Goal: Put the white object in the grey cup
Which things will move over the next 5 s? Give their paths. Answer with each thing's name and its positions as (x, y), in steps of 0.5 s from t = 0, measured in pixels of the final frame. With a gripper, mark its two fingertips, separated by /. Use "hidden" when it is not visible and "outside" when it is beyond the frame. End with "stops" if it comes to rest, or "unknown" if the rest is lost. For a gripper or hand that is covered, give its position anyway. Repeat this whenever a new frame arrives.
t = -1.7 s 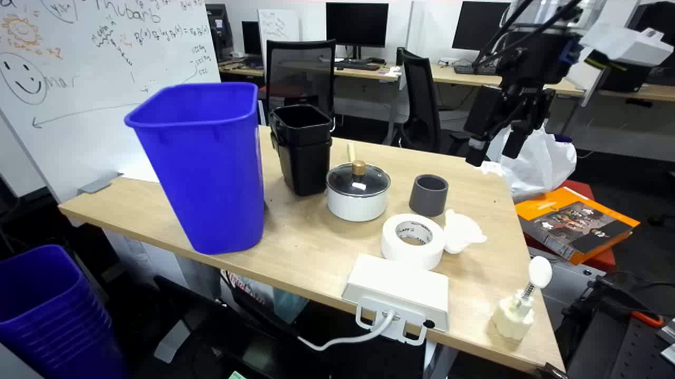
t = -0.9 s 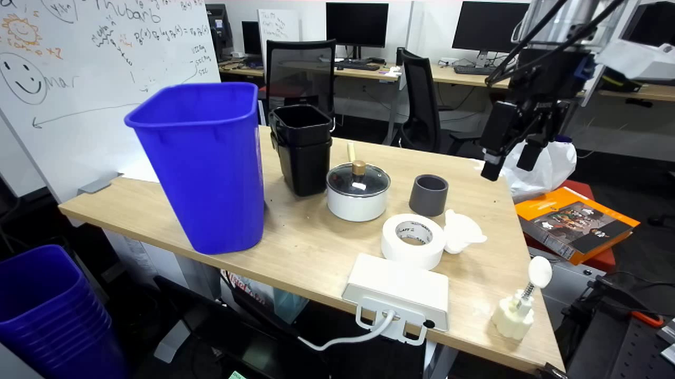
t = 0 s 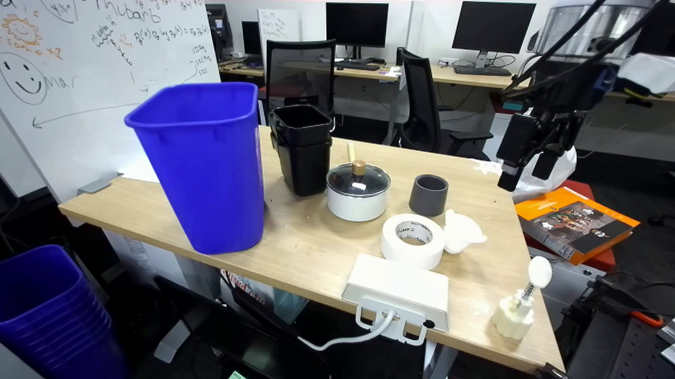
gripper: (536, 175)/(507, 186) (540, 185)/(512, 200) (530, 197)/(496, 208) (518, 215)/(481, 222) (514, 238)/(477, 241) (514, 238)/(476, 240) (506, 233)/(469, 236) (481, 231)/(452, 236) (491, 231)/(476, 246) (482, 217)/(474, 238) (480, 218)/(471, 240)

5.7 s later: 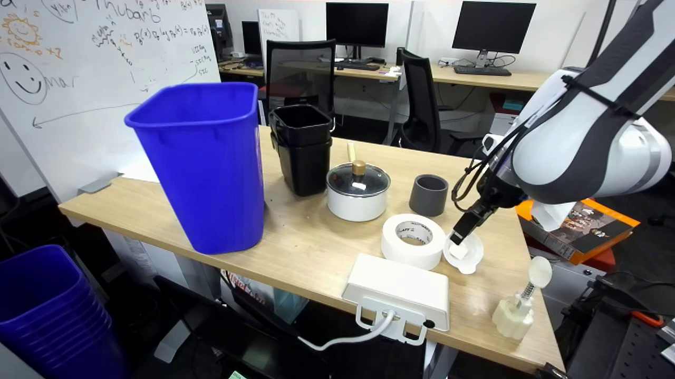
white plastic funnel: (463, 251) (462, 245) (461, 240) (464, 233) (466, 223) (462, 209) (446, 192) (424, 162) (431, 159) (443, 166) (442, 169)
gripper: (475, 222)/(457, 241) (475, 225)/(457, 238) (465, 229)/(457, 233) (466, 228)/(465, 229) (480, 223)/(479, 224) (470, 208)/(468, 208) (461, 194)/(459, 194) (437, 164)/(435, 163) (448, 158)/(446, 158) (457, 168)/(455, 167) (447, 167)/(445, 166)

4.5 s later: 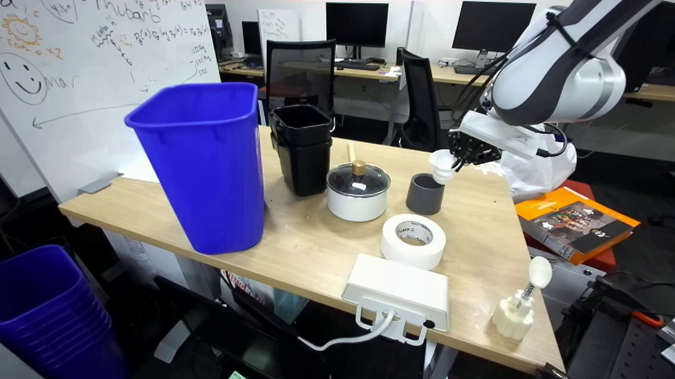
white plastic funnel: (444, 166) (441, 169) (440, 170) (434, 167) (433, 169) (437, 180) (437, 185) (435, 184) (433, 182) (429, 188) (428, 189)
gripper: (457, 168)/(455, 167) (447, 167)/(445, 167) (455, 178)/(453, 177) (445, 167)/(443, 166) (447, 175)/(445, 174) (447, 186)/(445, 185) (449, 189)/(441, 185) (449, 188)/(439, 183) (449, 187)/(438, 182) (460, 189)/(434, 178) (466, 191)/(432, 182)

